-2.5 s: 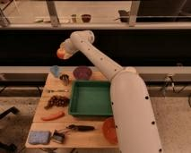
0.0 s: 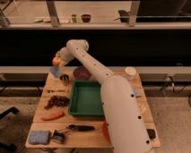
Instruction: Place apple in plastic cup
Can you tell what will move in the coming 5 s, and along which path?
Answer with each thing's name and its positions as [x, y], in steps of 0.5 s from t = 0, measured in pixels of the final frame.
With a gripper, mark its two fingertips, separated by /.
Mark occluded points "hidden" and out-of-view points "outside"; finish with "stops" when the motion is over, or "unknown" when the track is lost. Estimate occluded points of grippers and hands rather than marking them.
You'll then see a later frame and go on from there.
red-yellow apple: [57, 62] [54, 61] [51, 61] [50, 63] [49, 64] [49, 64] stops
robot's right gripper: [57, 60]/[57, 59] [53, 58]/[53, 57] [51, 59]/[51, 58] [49, 62]/[49, 61] [49, 62]/[48, 61] [49, 62]/[49, 61] [50, 61]/[50, 60] [51, 62]/[50, 61] [50, 63]/[50, 62] [51, 64]/[50, 62] [52, 67]/[48, 56]

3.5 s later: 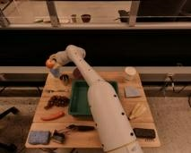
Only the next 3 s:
red-yellow apple: [50, 63] [50, 64] [50, 65] [51, 64] [50, 62] [54, 68] [54, 68]
robot's right gripper: [51, 62]/[50, 61] [50, 63]/[50, 62] [51, 64]/[50, 62] [52, 67]/[48, 56] [54, 69]/[48, 53] [54, 69]/[49, 53] [54, 66]/[50, 49]

